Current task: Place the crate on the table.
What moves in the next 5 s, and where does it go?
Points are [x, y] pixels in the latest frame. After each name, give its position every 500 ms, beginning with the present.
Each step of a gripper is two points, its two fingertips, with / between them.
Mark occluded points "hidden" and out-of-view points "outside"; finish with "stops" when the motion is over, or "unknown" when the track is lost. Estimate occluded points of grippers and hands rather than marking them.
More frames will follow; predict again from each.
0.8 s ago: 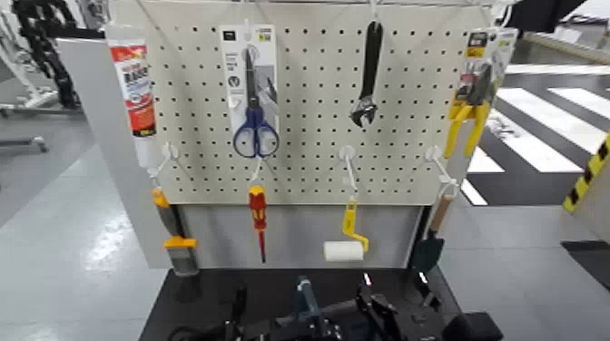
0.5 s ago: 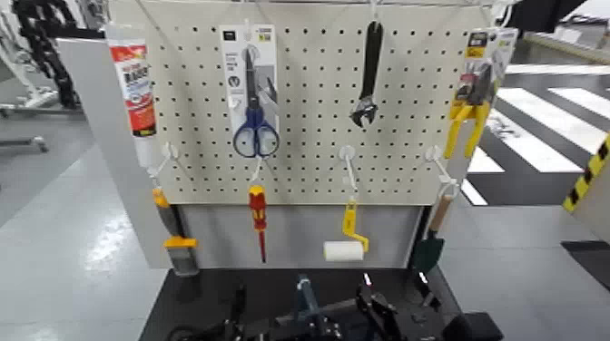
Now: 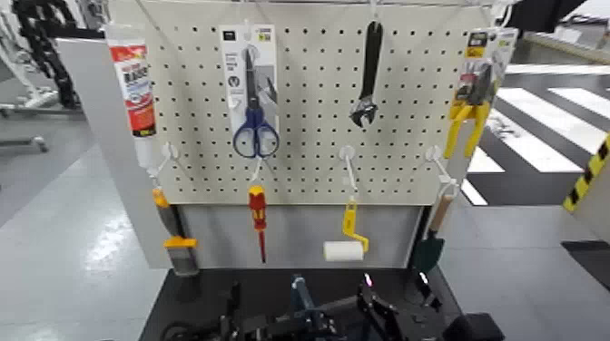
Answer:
dark blue crate with handle: [316, 327] [310, 321] [305, 316] [299, 313] [296, 312] stops
robot's left gripper: [340, 328]/[340, 327] [330, 317]/[330, 316] [323, 309]/[323, 308] [316, 301]/[315, 301] [315, 300]/[315, 299] [314, 296]/[314, 295] [306, 294]/[305, 282] [298, 294]/[294, 275] [283, 285]/[286, 273] [243, 280]/[263, 273] [215, 274]/[251, 274]

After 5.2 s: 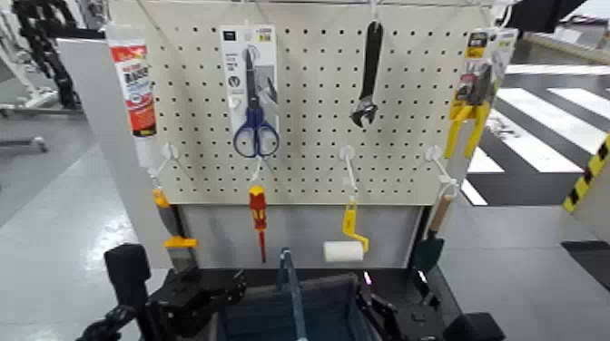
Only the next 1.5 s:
robot's left gripper: [200, 275]/[244, 279] [156, 273]/[216, 279] [140, 290]/[208, 293] [138, 295]/[207, 296]

